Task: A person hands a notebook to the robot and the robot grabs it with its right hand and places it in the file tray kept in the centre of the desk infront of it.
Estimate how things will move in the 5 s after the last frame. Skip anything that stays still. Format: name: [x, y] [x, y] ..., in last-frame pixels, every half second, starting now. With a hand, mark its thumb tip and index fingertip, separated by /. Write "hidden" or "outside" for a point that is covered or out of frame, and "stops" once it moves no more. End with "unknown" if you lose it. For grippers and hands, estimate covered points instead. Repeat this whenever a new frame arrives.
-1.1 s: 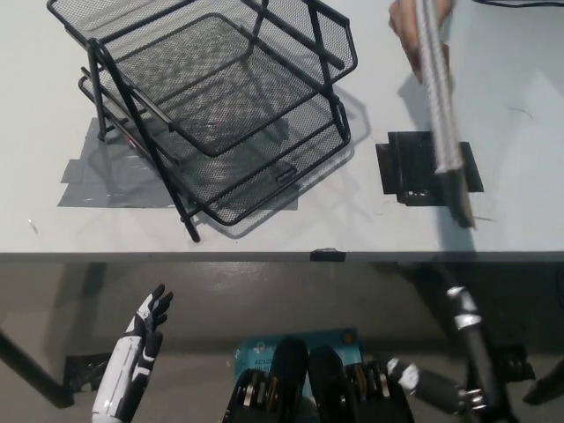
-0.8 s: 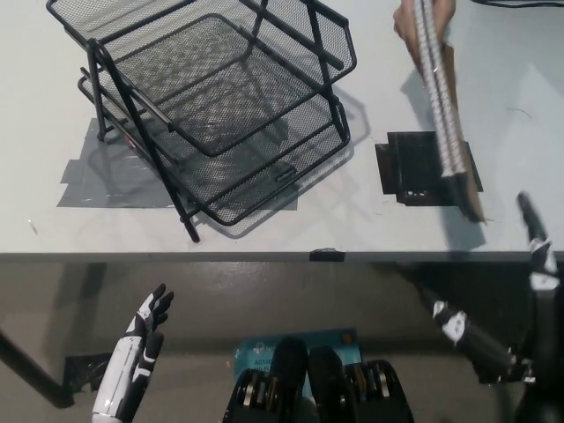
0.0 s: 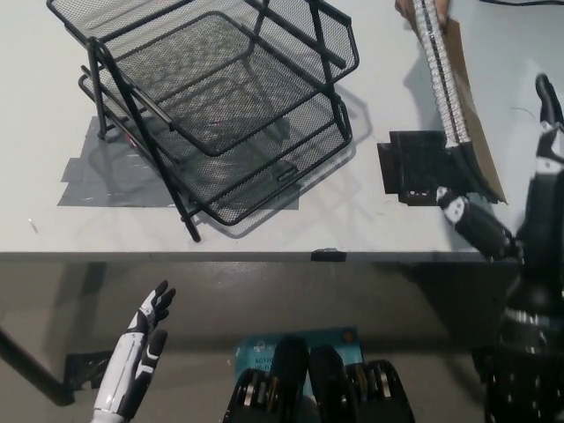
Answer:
brown spiral notebook: [456, 99] [442, 90] [423, 83] [426, 79] [479, 56] [552, 26] hidden [502, 11] [357, 39] [324, 69] [297, 49]
left robot hand: [162, 331]/[166, 282] [164, 330]/[167, 280] [167, 329]/[169, 279] [168, 326]/[170, 277] [169, 326]/[170, 276] [169, 325]/[171, 275] [169, 326]/[171, 277] [170, 328]/[172, 279] [174, 329]/[176, 281] stops
right robot hand: [439, 191]/[541, 77] [397, 148]/[497, 43] [375, 145]/[458, 53] [409, 120]/[460, 78] [461, 74]/[502, 62] [516, 29]/[561, 18] outside [520, 57]/[514, 18] [417, 79]/[417, 49] [368, 92]/[362, 74] [335, 71]/[325, 47]
human hand: [444, 26]/[423, 42] [433, 23]/[411, 37] [411, 18]/[392, 42] [411, 25]/[397, 45] [423, 19]/[406, 29] [432, 11]/[407, 4] outside outside outside outside outside

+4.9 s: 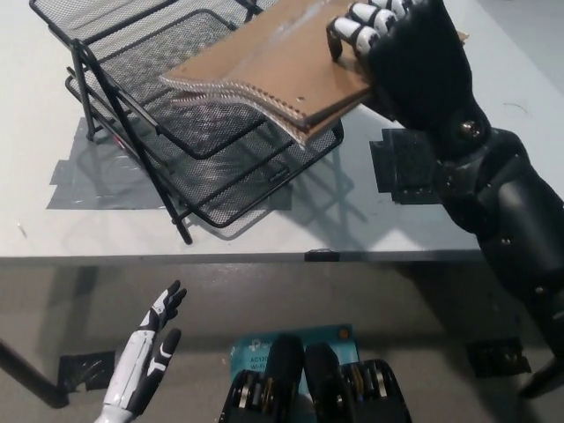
brown spiral notebook: [304, 55] [277, 40] [270, 42] [269, 37] [263, 23] [250, 42] [234, 60] [228, 58] [236, 58] [243, 65] [245, 69]
left robot hand: [176, 330]/[178, 282] [179, 327]/[181, 279] [181, 328]/[183, 279] [181, 327]/[184, 278] [183, 326]/[186, 276] [186, 324]/[188, 274] [190, 320]/[192, 271] [193, 319]/[195, 271] [206, 322]/[196, 273] [210, 321]/[195, 274] [211, 320]/[196, 273]
right robot hand: [344, 78]/[336, 58] [310, 60]/[300, 29] [301, 65]/[296, 37] [299, 61]/[297, 33] [288, 50]/[287, 15] [274, 74]/[276, 47] [260, 99]/[254, 60] [262, 101]/[231, 14] [306, 103]/[284, 10] [339, 102]/[329, 21] [382, 107]/[377, 27]

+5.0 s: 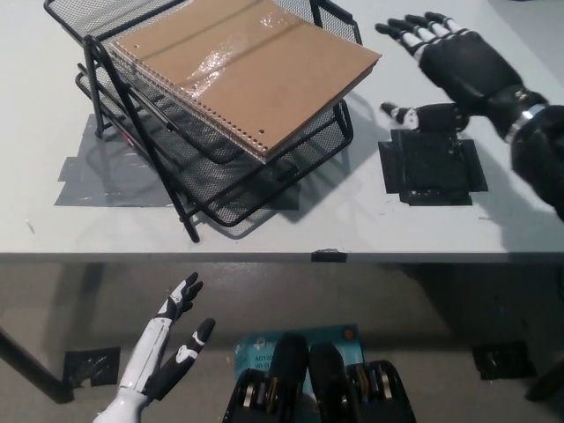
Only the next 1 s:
right robot hand: [382, 107]/[377, 27] [487, 177]/[486, 80] [366, 408]/[377, 286]

